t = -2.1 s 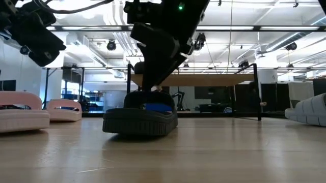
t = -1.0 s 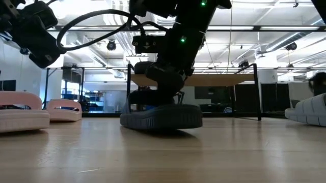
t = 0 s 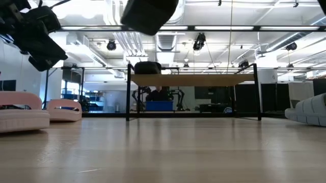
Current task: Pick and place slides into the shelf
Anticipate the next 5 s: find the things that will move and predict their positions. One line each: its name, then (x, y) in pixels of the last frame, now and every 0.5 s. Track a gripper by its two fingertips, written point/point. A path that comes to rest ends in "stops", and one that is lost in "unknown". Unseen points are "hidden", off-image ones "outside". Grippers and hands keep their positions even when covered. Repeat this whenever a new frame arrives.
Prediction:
black slide sandal: (150, 10) (162, 34) (175, 59) (176, 66) (173, 68) (170, 67) stops
robot's left gripper: (64, 62)/(63, 60) (78, 40)/(77, 37) (85, 43)/(85, 41) (85, 44)/(85, 42) stops
robot's right gripper: (158, 13)/(158, 13) (183, 39)/(184, 39) (184, 61)/(184, 61) (182, 69)/(182, 69) (178, 68)/(178, 68) (174, 68)/(178, 66) (177, 65)/(181, 62) (177, 58)/(181, 55) (196, 60)/(198, 60) (194, 69)/(194, 69) (186, 74)/(186, 74)

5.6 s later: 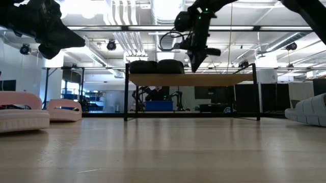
pink slide sandal: (20, 113) (20, 113) (20, 113) (20, 113) (20, 113) (18, 113) (16, 113) (36, 101) (61, 87) (126, 89) (168, 96)
robot's left gripper: (84, 47)/(84, 46) (82, 50)/(82, 49) (57, 67)/(57, 67) (16, 66)/(14, 66) outside outside (6, 97)/(3, 105) (18, 96)/(18, 96) (75, 81)/(75, 81) (133, 81)/(133, 81) (172, 85)/(172, 85)
robot's right gripper: (192, 72)/(193, 72) (193, 46)/(193, 46) (198, 36)/(198, 36) (207, 28)/(214, 28) (212, 37)/(220, 36) (219, 42)/(225, 40) (219, 44)/(226, 42) (220, 44)/(226, 42) (225, 28)/(231, 28) (238, 1)/(243, 4) (249, 5)/(253, 7)

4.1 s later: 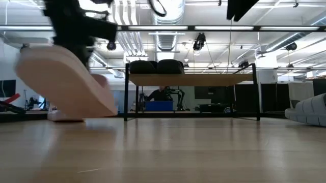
pink slide sandal: (66, 84) (141, 90) (170, 101) (175, 114) stops
robot's left gripper: (86, 84)/(86, 84) (143, 83)/(143, 83) (175, 88)/(175, 88) (177, 95)/(180, 99) (154, 50)/(154, 48) (77, 47)/(76, 39) (57, 44)/(52, 31) (62, 37)/(55, 27) (65, 37)/(60, 27) stops
robot's right gripper: (228, 21)/(234, 23) outside/(245, 1) (249, 6)/(252, 8) (248, 8)/(251, 10) (252, 6)/(255, 8) (237, 32)/(239, 33) (204, 60)/(212, 58) (185, 84)/(194, 77) (185, 99)/(191, 93) (181, 101)/(185, 97) (183, 102)/(183, 102)

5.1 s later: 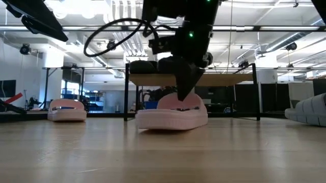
pink slide sandal: (173, 113) (181, 79) (189, 44) (196, 34) (199, 53) (199, 61) (198, 65) stops
robot's left gripper: (66, 37)/(61, 28) (67, 37)/(63, 28) (68, 37)/(64, 28) (70, 37)/(67, 30) (72, 40)/(71, 35) (74, 42)/(75, 37) (75, 43)/(76, 38) (75, 43)/(77, 39) (75, 44)/(78, 40) (76, 46)/(78, 42) (66, 74)/(68, 78)
robot's right gripper: (181, 100)/(182, 99) (175, 31)/(175, 31) (179, 5)/(179, 5) (199, 28)/(199, 28) (201, 47)/(201, 47) (199, 58)/(199, 58) (197, 62)/(197, 62) (199, 66)/(198, 64) (195, 61)/(194, 58) (196, 37)/(197, 37) (195, 3)/(200, 8)

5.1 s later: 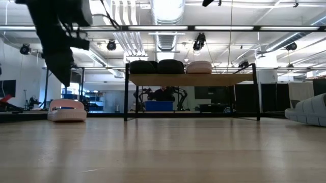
pink slide sandal: (67, 111) (67, 111) (67, 111) (67, 111) (67, 111) (69, 109) (76, 73) (64, 36) (118, 62) (172, 88) (210, 106)
robot's left gripper: (67, 78)/(69, 83) (62, 94)/(61, 102) (64, 95)/(62, 103) (69, 94)/(67, 102) (69, 96)/(67, 104) (71, 103)/(70, 103) (76, 87)/(76, 87) (90, 55)/(90, 55) (149, 58)/(149, 58) (206, 77)/(206, 77) (216, 83)/(216, 91)
robot's right gripper: (196, 0)/(203, 6) outside/(214, 7) (205, 6)/(213, 13) (204, 7)/(212, 13) (204, 8)/(212, 14) (206, 9)/(214, 15) (201, 16)/(207, 19) outside outside stops

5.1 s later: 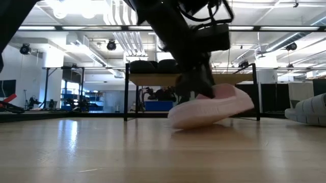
pink slide sandal: (212, 107) (215, 114) (215, 114) (215, 114) (215, 114) (215, 114) (215, 114) (215, 114) (218, 113) (220, 96) (195, 48)
robot's left gripper: (211, 81)/(211, 91) (180, 77)/(177, 86) (116, 61)/(111, 65) (94, 28)/(87, 22) (86, 7)/outside (91, 19)/(86, 12) (94, 30)/(90, 25) stops
robot's right gripper: outside outside outside (259, 25)/(264, 28) (243, 54)/(246, 56) (233, 75)/(235, 74) (233, 89)/(237, 86) (216, 99)/(221, 95) (224, 106)/(226, 100) (223, 104)/(223, 104) (187, 46)/(187, 46)

